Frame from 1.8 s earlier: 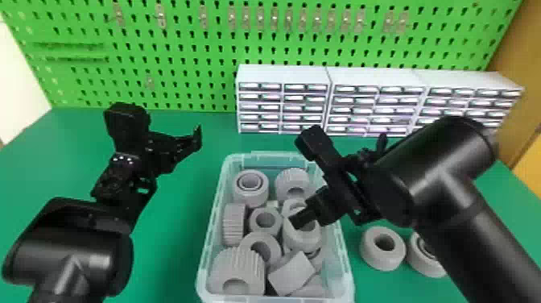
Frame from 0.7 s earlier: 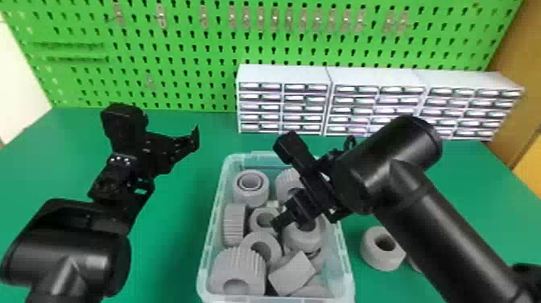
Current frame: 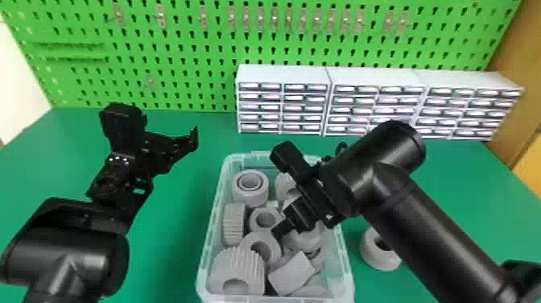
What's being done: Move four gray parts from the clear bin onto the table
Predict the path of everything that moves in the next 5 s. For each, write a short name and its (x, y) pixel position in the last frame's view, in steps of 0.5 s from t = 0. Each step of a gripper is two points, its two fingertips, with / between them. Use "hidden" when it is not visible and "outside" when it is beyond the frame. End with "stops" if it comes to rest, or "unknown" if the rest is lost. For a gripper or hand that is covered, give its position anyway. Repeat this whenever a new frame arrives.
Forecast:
gray smooth ring: (302, 233) (301, 230) (300, 219) (300, 210) (317, 182) (346, 158) (404, 177) (404, 188) (388, 197) (377, 207) (374, 209)
robot's right gripper: (274, 233)/(294, 217) (276, 234)/(293, 222) (283, 222)/(289, 217) (284, 214)/(290, 208) (284, 180)/(290, 175) (330, 162)/(337, 158) (391, 177)/(400, 174) (392, 190)/(399, 188) (359, 194)/(365, 192) (363, 206)/(369, 204) (363, 208)/(371, 205)

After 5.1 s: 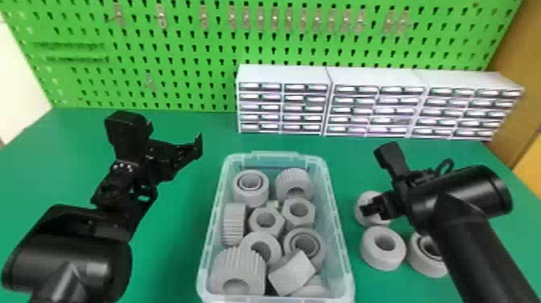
robot's right gripper: (362, 208)/(373, 204) (361, 203)/(378, 196) (350, 169)/(372, 159) (308, 163)/(330, 149) (283, 182)/(303, 166) (279, 200)/(299, 183) (289, 212)/(309, 196) (290, 215)/(310, 198) (286, 213)/(305, 197) (282, 211)/(300, 194) (278, 214)/(295, 198)

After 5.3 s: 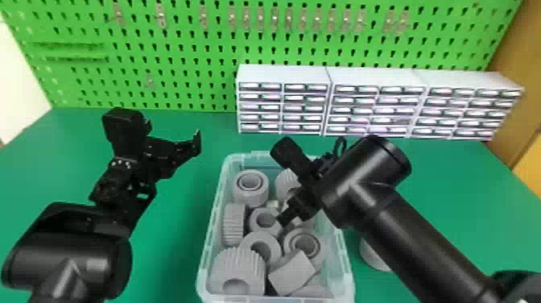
robot's right gripper: (278, 218)/(294, 202) (285, 225)/(300, 208) (289, 223)/(305, 207) (292, 228)/(308, 212) (298, 232)/(313, 216) (300, 224)/(315, 209) (289, 221)/(303, 204) (285, 226)/(299, 210) (295, 220)/(308, 204) (301, 223)/(315, 207) (296, 228)/(309, 213)

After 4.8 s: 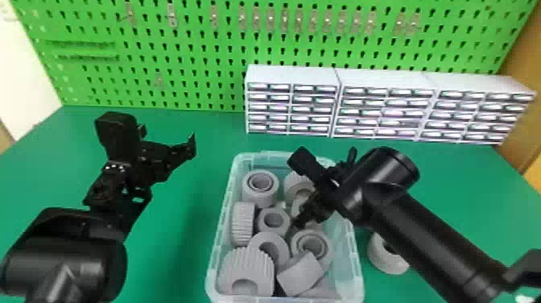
gray hex nut: (308, 213) (306, 212) (303, 211) (300, 207) (290, 193) (280, 179) (268, 200) (293, 164) (338, 144) (378, 158) (409, 173)
gray ribbed gear: (302, 187) (299, 186) (296, 185) (292, 182) (280, 173) (269, 163) (265, 168) (291, 201) stops
gray bearing: (260, 188) (258, 188) (256, 187) (254, 188) (251, 192) (247, 196) stops
robot's left gripper: (151, 127)/(195, 135) (151, 126)/(196, 134) (151, 127)/(195, 135) (150, 128)/(195, 136) (149, 129)/(194, 137) (147, 129)/(192, 137) (145, 130)/(190, 138) (144, 131)/(190, 139) stops
robot's right gripper: (298, 226)/(312, 210) (291, 228)/(304, 212) (294, 222)/(298, 216) (293, 216)/(297, 210) (279, 194)/(284, 188) (268, 182)/(273, 176) (253, 210)/(258, 205) (279, 176)/(284, 171) (322, 153)/(329, 148) (380, 161)/(388, 157) (394, 182)/(401, 179)

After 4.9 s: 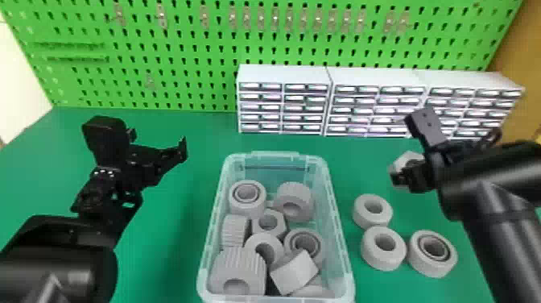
gray smooth ring: (372, 212) (370, 211) (368, 211) (366, 211) (360, 211) stops
gray hex nut: (409, 170) (407, 183) (406, 196) (404, 207) (397, 207) stops
robot's left gripper: (141, 130)/(186, 138) (141, 130)/(187, 138) (142, 131)/(188, 138) (142, 131)/(188, 139) (142, 131)/(188, 139) (142, 131)/(188, 139) (142, 131)/(188, 139) (142, 128)/(188, 136) (128, 111)/(177, 118) (126, 100)/(176, 107) (128, 102)/(178, 109)
robot's right gripper: (393, 176)/(401, 173) (394, 202)/(401, 200) (392, 210)/(399, 208) (391, 209)/(397, 207) (390, 210)/(404, 204) (389, 210)/(404, 204) (383, 193)/(406, 185) (400, 152)/(427, 146) (437, 140)/(467, 139) (460, 130)/(491, 131) (452, 130)/(483, 132)

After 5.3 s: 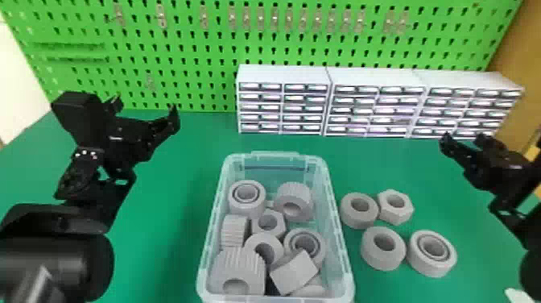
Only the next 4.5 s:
robot's left gripper: (126, 98)/(177, 105) (122, 93)/(174, 101) (123, 94)/(174, 101) (122, 93)/(174, 101) (119, 94)/(171, 101) stops
robot's right gripper: (446, 132)/(477, 133) (440, 124)/(471, 125) (436, 119)/(467, 118) (434, 117)/(465, 117) (432, 115)/(463, 114) (433, 114)/(464, 113) stops

